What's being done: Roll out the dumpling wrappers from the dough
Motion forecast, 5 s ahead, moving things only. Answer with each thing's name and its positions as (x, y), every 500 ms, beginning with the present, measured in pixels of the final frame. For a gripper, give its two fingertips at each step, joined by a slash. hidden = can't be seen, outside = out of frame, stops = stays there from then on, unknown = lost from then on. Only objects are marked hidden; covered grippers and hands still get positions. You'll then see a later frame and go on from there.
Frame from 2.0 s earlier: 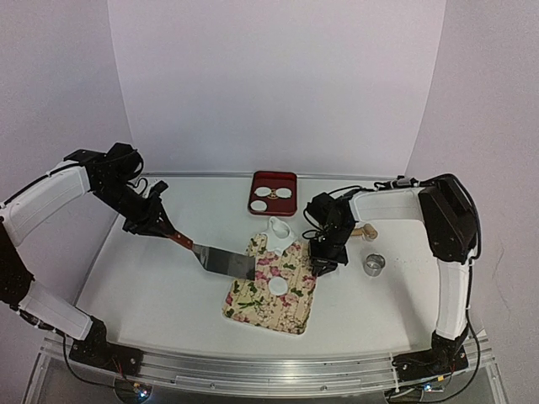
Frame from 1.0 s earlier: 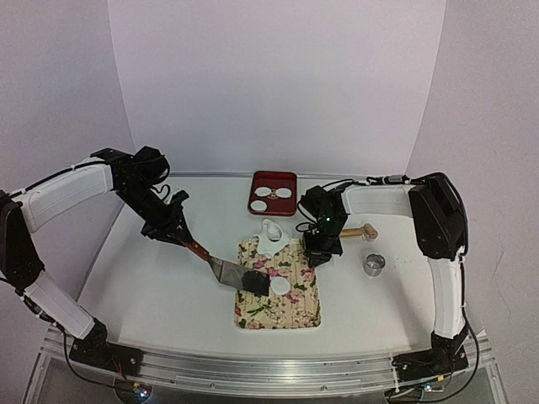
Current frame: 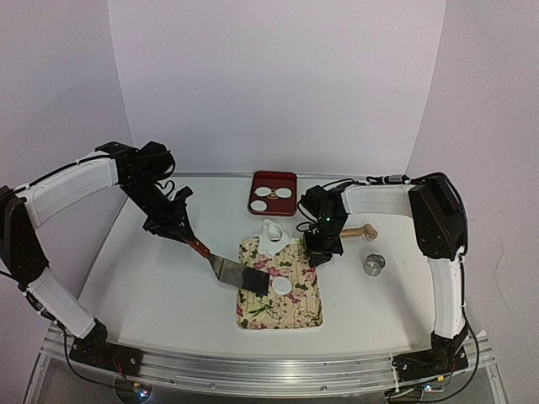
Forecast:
metal spatula with wooden handle: (231, 270) (236, 270) (232, 268) (237, 269) (236, 270) (234, 272) (236, 272) (240, 274) (245, 276) (253, 280) (254, 264)
round white dumpling wrapper: (281, 285) (283, 285) (282, 285) (283, 285) (282, 285) (281, 285) (280, 286) (280, 286) (284, 287) (291, 289) (291, 268)
left gripper: (189, 243)/(195, 238) (195, 243)/(200, 239) (189, 242)/(195, 237) (195, 243)/(201, 238) (193, 244)/(199, 240) (192, 246)/(197, 241) (193, 246)/(199, 242) (197, 250)/(202, 245) (202, 254)/(207, 249) (207, 261)/(212, 255) (203, 252)/(206, 245)

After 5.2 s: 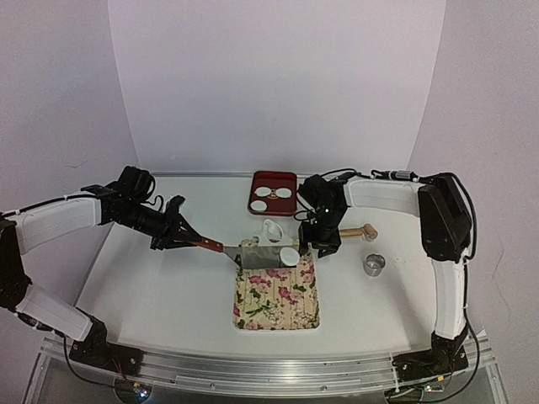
metal spatula with wooden handle: (253, 255) (251, 220) (252, 198) (254, 190) (252, 188) (254, 184) (265, 183) (267, 188) stops
round white dumpling wrapper: (290, 257) (284, 217) (280, 196) (279, 194) (273, 193) (272, 191) (279, 191) stops
left gripper: (200, 246)/(202, 238) (205, 217)/(208, 210) (214, 197)/(217, 189) (226, 186)/(228, 179) (229, 185)/(232, 178) (237, 183)/(240, 176) (251, 185)/(255, 179) (257, 193)/(261, 186) (256, 199)/(260, 193) (258, 197)/(263, 192) (257, 190)/(262, 185)
right gripper: (302, 255)/(320, 257) (319, 228)/(341, 234) (329, 215)/(354, 223) (332, 216)/(356, 225) (332, 216)/(356, 225) (332, 216)/(356, 224) (331, 216)/(355, 224) (331, 215)/(355, 224) (331, 215)/(355, 223) (320, 203)/(345, 213) (296, 189)/(319, 202)

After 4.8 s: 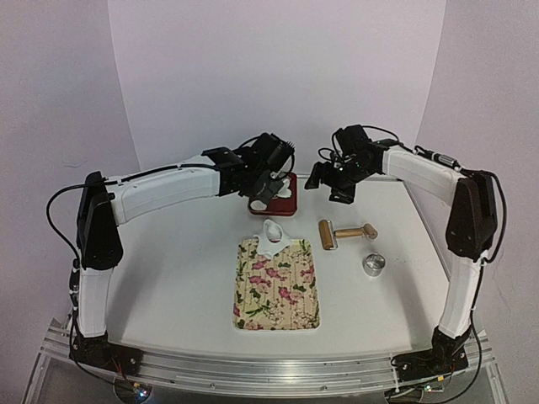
metal spatula with wooden handle: (269, 187) (265, 196) (265, 198) (264, 200) (264, 201) (263, 200) (252, 184) (203, 198) (193, 224) (194, 235) (194, 235)
round white dumpling wrapper: (281, 186) (274, 198) (274, 200) hidden hidden (278, 207) stops
left gripper: (258, 187)/(264, 183) (255, 193)/(261, 189) (256, 195)/(262, 191) (255, 197)/(261, 192) (254, 198)/(260, 194) (254, 198)/(260, 194) (238, 180)/(244, 175) (178, 193)/(181, 187) (158, 227)/(162, 220) (147, 252)/(162, 238) (130, 197)/(129, 187)
right gripper: (306, 188)/(330, 200) (286, 190)/(307, 205) (285, 192)/(300, 209) (284, 194)/(296, 212) (284, 195)/(293, 213) (286, 197)/(296, 215) (280, 186)/(296, 202) (301, 151)/(325, 165) (354, 182)/(384, 192) (377, 194)/(404, 201) (408, 194)/(423, 200)

